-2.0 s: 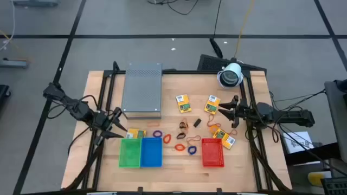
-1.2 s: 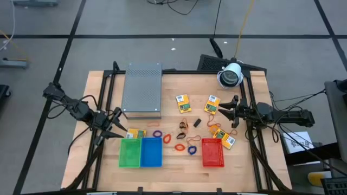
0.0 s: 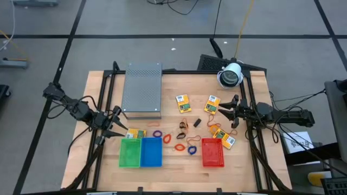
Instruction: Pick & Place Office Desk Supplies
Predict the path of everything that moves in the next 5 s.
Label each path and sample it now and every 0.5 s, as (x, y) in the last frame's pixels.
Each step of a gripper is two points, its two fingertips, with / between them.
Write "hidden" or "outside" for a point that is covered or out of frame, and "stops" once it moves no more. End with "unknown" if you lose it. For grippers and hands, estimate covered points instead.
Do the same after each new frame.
robot's left gripper: (128, 130)/(124, 137) (128, 130)/(124, 137) (128, 130)/(125, 136) (137, 119)/(136, 125) (141, 107)/(142, 113) (141, 100)/(142, 106) (139, 97)/(141, 103) stops
robot's right gripper: (217, 111)/(217, 107) (217, 111)/(217, 107) (219, 108)/(219, 104) (213, 110)/(213, 105) (196, 114)/(196, 108) (191, 114)/(192, 109) (188, 113)/(189, 108) stops

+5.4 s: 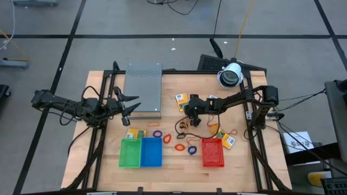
yellow staple box: (183, 102) (184, 101) (184, 100) (185, 101) (183, 106) (175, 118) (165, 133) (155, 148) (152, 151) stops
robot's right gripper: (187, 110)/(187, 105) (187, 110)/(187, 106) (188, 106)/(188, 105) (188, 105)/(188, 105) (184, 106)/(184, 106) (185, 114)/(185, 114) (183, 127)/(183, 127) (163, 147)/(163, 147) (155, 150)/(155, 150) (156, 152)/(156, 152) (156, 146)/(156, 146)

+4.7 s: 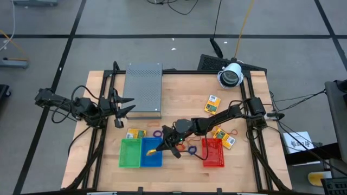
robot's right gripper: (156, 150)/(156, 150) (156, 146)/(156, 146) (156, 147)/(156, 143) (165, 137)/(165, 132) (191, 115)/(193, 110) (207, 114)/(209, 110) (211, 113)/(213, 109) (209, 114)/(211, 110) stops

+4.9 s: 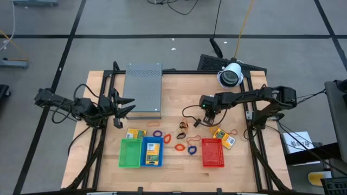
yellow staple box: (212, 105) hidden hidden (209, 106) (199, 107) (187, 108) (178, 117) (169, 129) (160, 140) (155, 147) (155, 146)
robot's right gripper: (207, 114)/(209, 110) (207, 114)/(209, 110) (207, 115)/(209, 112) (206, 113)/(206, 113) (197, 110)/(197, 110) (191, 108)/(191, 108) (188, 120)/(188, 120) (175, 140)/(175, 140) (162, 155)/(162, 155) (158, 147)/(158, 147) (158, 144)/(158, 144)

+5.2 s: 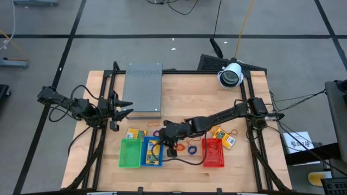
robot's right gripper: (157, 144)/(157, 143) (156, 146)/(156, 142) (157, 144)/(156, 140) (169, 131)/(169, 126) (191, 124)/(190, 120) (195, 124)/(192, 118) (202, 126)/(198, 121) (201, 124)/(198, 120) (197, 122)/(194, 117) stops

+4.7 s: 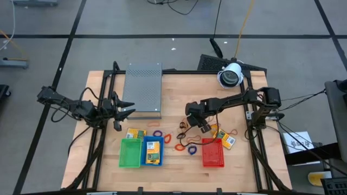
small black USB stick: hidden hidden hidden hidden (180, 133) (189, 138) (201, 143) hidden hidden hidden (208, 160)
robot's right gripper: (196, 123)/(193, 118) (193, 121)/(193, 121) (191, 122)/(191, 122) (179, 124)/(179, 124) (178, 130)/(178, 130) (189, 138)/(189, 138) (203, 144)/(203, 144) (209, 147)/(209, 147) (215, 148)/(215, 148) (215, 152)/(215, 152) (208, 160)/(208, 160)

